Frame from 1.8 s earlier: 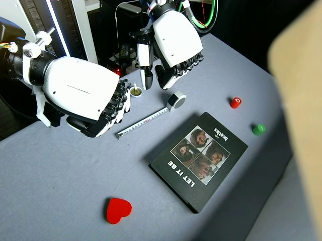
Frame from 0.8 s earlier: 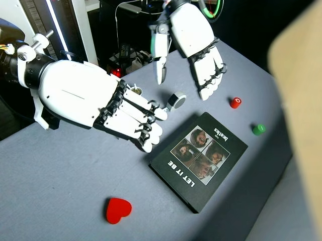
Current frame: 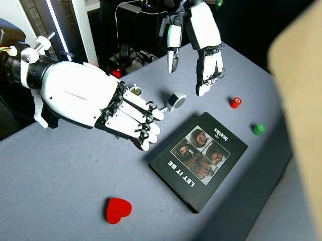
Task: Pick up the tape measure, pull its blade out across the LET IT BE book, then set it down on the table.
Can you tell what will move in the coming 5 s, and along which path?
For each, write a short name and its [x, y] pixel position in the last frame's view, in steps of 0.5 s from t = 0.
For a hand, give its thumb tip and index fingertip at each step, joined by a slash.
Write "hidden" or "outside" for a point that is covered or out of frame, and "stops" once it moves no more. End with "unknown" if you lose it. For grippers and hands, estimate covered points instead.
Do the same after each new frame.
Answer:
grey tape measure: [176, 101] [176, 101] [176, 101] [176, 101] [176, 101] [176, 101] [176, 101] [174, 99] [172, 99] [195, 96] [220, 95]
left robot hand: [127, 95]/[163, 117] [127, 95]/[162, 118] [127, 95]/[161, 118] [128, 92]/[162, 117] [129, 91]/[162, 116] [129, 91]/[163, 116] [129, 91]/[162, 116] [129, 91]/[162, 116] [129, 91]/[162, 115] [151, 110]/[181, 125] [170, 127]/[194, 135]
right robot hand: [171, 73]/[200, 96] [170, 77]/[191, 99] [172, 82]/[194, 101] [173, 85]/[194, 103] [172, 88]/[192, 105] [169, 91]/[188, 108] [169, 94]/[187, 111] [170, 95]/[183, 109] [168, 94]/[178, 107] [189, 91]/[201, 105] [213, 92]/[227, 104]

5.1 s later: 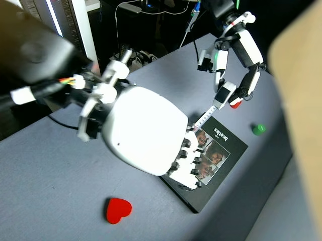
grey tape measure: [224, 95] [230, 95] stops
left robot hand: [174, 130]/[196, 138] [196, 130]/[221, 132] [208, 132]/[232, 137] [215, 135]/[236, 143] [210, 135]/[229, 142] [204, 135]/[221, 141] [204, 136]/[219, 142] [203, 138]/[216, 143] [202, 139]/[213, 144] [202, 139]/[208, 143] [200, 141]/[204, 144]
right robot hand: [217, 92]/[231, 104] [222, 92]/[236, 104] stops

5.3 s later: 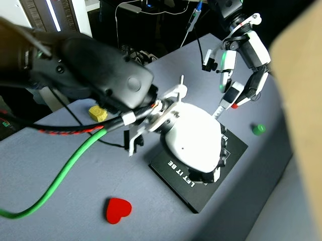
grey tape measure: [232, 95] [231, 95] [231, 95] [231, 95] [231, 95] [231, 95] [232, 97] [233, 99] [232, 101] [228, 104] [231, 106]
left robot hand: [198, 142]/[202, 145] [191, 153]/[194, 157] [182, 174]/[186, 178] [178, 183]/[188, 193] [177, 183]/[197, 202] [175, 182]/[206, 210] [173, 162]/[210, 195] [172, 136]/[214, 175] [171, 123]/[218, 158] [171, 127]/[223, 146] [170, 127]/[222, 146]
right robot hand: [223, 92]/[238, 104] [222, 93]/[237, 105] [222, 93]/[237, 105] [222, 93]/[237, 105] [222, 93]/[237, 104] [222, 92]/[237, 104] [224, 94]/[238, 105] [226, 95]/[239, 107] [226, 98]/[238, 109] [221, 100]/[233, 111] [224, 103]/[236, 113]

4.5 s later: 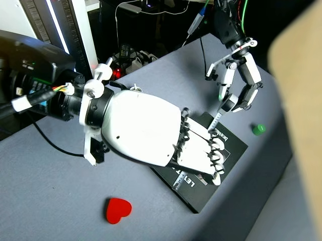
grey tape measure: [228, 104] [231, 106] [233, 108] [233, 108] [229, 100] [211, 86] [203, 89] [200, 96] [202, 100] [205, 105] [207, 107]
left robot hand: [171, 127]/[223, 146] [170, 127]/[222, 146] [170, 129]/[222, 151] [172, 131]/[224, 158] [170, 131]/[221, 158] [167, 118]/[207, 136] [161, 112]/[196, 124] [155, 107]/[186, 116] [156, 110]/[190, 123] [158, 114]/[194, 129] [157, 117]/[188, 132]
right robot hand: [221, 100]/[233, 111] [224, 103]/[236, 113] [226, 106]/[238, 116] [226, 106]/[238, 116] [221, 96]/[234, 108] [204, 81]/[216, 93] [197, 85]/[208, 96] [194, 93]/[204, 102] [206, 93]/[229, 106] [218, 93]/[253, 109] [218, 95]/[256, 110]

